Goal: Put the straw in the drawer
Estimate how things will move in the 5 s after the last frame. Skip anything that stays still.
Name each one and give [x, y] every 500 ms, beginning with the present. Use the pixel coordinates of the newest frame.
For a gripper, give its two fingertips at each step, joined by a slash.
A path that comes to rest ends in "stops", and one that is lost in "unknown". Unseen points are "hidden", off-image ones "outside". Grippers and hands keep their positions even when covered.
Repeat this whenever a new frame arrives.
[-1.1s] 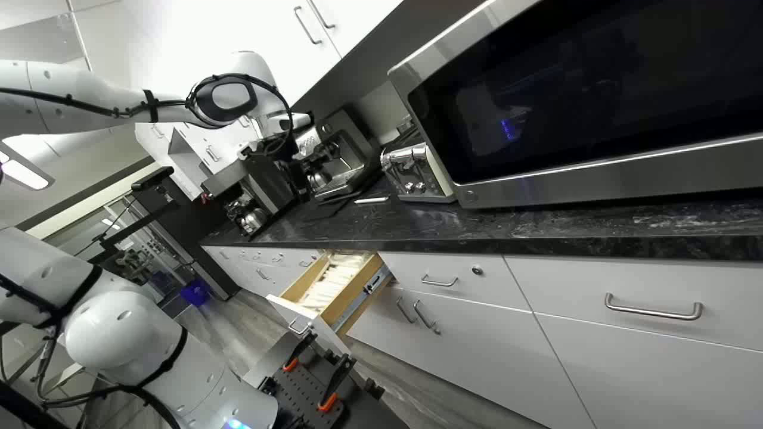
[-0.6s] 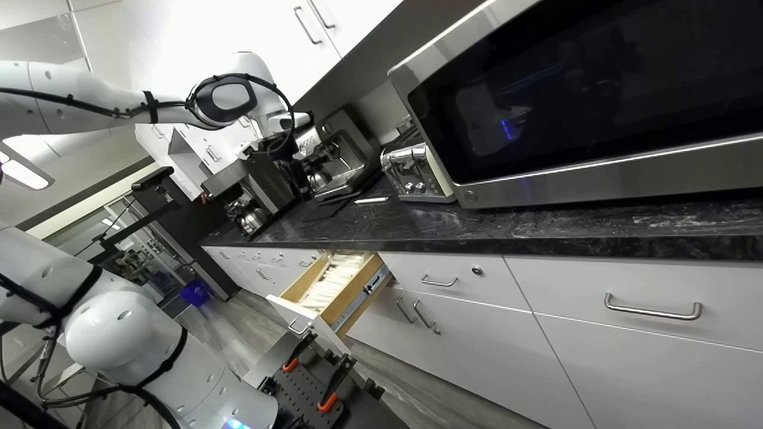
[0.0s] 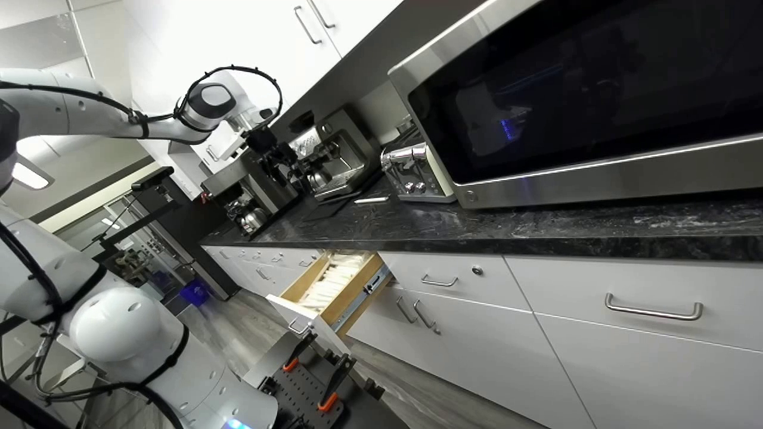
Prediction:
gripper: [300, 177]/[286, 186] [300, 172]/[285, 184] [311, 164]/[296, 183] [333, 167]/[319, 185] [336, 170]/[322, 188] [352, 177]/[337, 194] [366, 188]/[351, 202] [368, 191]/[354, 205] [371, 193]/[357, 207] [372, 197]/[364, 206] [369, 200]/[368, 201]

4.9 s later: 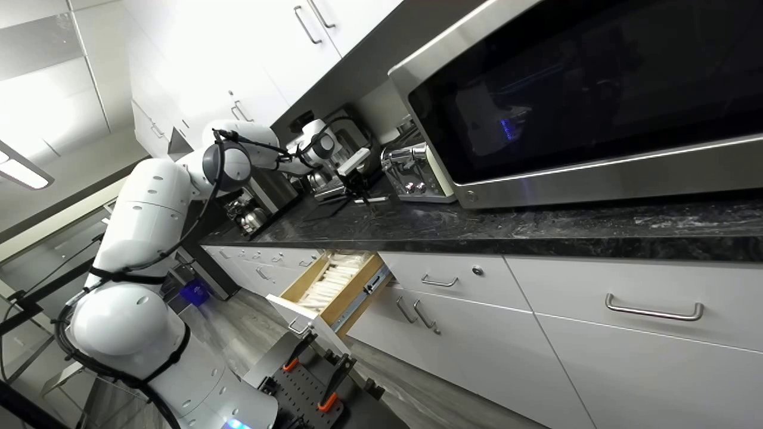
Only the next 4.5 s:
white paper-wrapped straw: [371, 200] [359, 200] [348, 199] [341, 200] [335, 215] [323, 234] [304, 257] [299, 257] [308, 269] [318, 282]
gripper: [370, 200]/[367, 203] [364, 199]/[364, 199] [347, 196]/[347, 197] [341, 199]/[341, 199] [337, 215]/[336, 215] [320, 236]/[320, 236] [299, 260]/[298, 260] [290, 255]/[290, 256] [296, 248]/[286, 260] [297, 241]/[279, 262]

